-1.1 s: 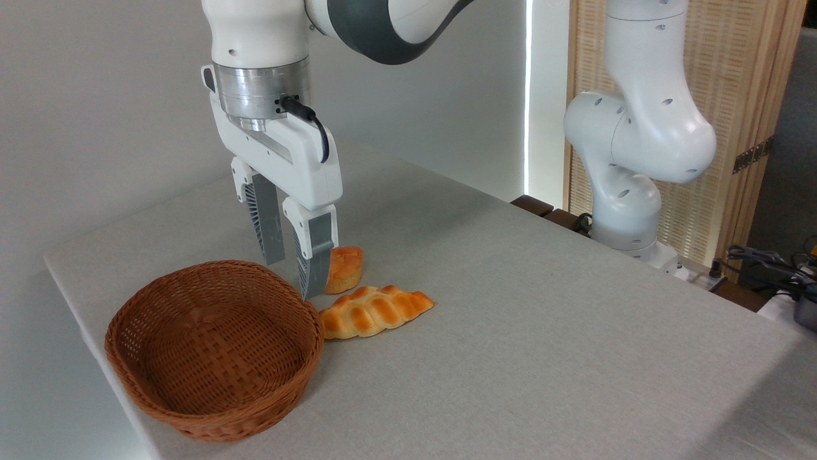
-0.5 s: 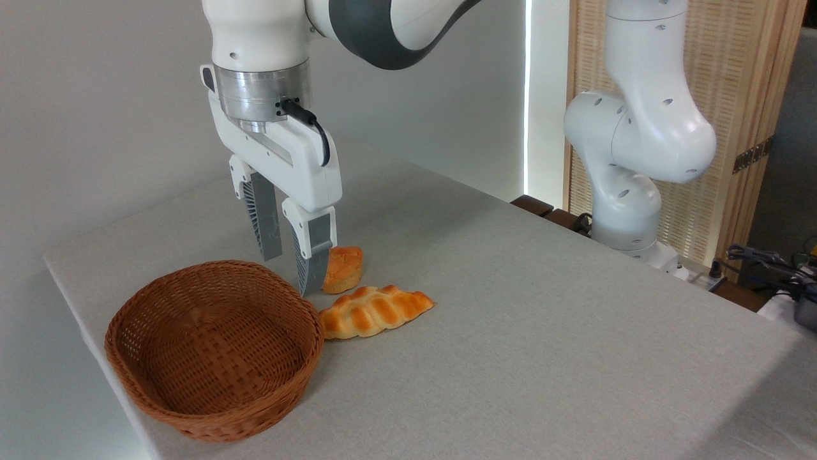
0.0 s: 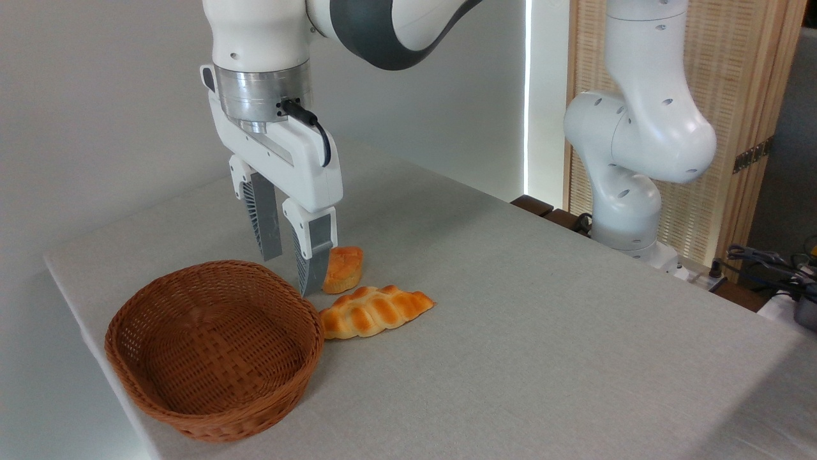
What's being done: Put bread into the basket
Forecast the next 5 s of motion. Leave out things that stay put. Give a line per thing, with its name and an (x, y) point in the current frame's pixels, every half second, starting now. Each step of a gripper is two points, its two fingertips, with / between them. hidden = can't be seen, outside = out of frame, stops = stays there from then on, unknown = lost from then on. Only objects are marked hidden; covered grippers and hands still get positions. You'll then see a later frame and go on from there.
small round bread bun: (334, 270) (334, 270) (334, 270) (334, 270) (334, 270) (333, 270) (333, 270) (325, 264) (284, 236) (237, 224) (219, 268)
robot gripper: (272, 258)/(310, 294) (271, 254)/(309, 290) (288, 242)/(321, 272) (304, 237)/(335, 264) (313, 241)/(342, 268) (316, 248)/(343, 272) (318, 254)/(344, 276) (314, 253)/(337, 273) (273, 223)/(294, 244) (227, 210)/(248, 234) (206, 245)/(230, 272)

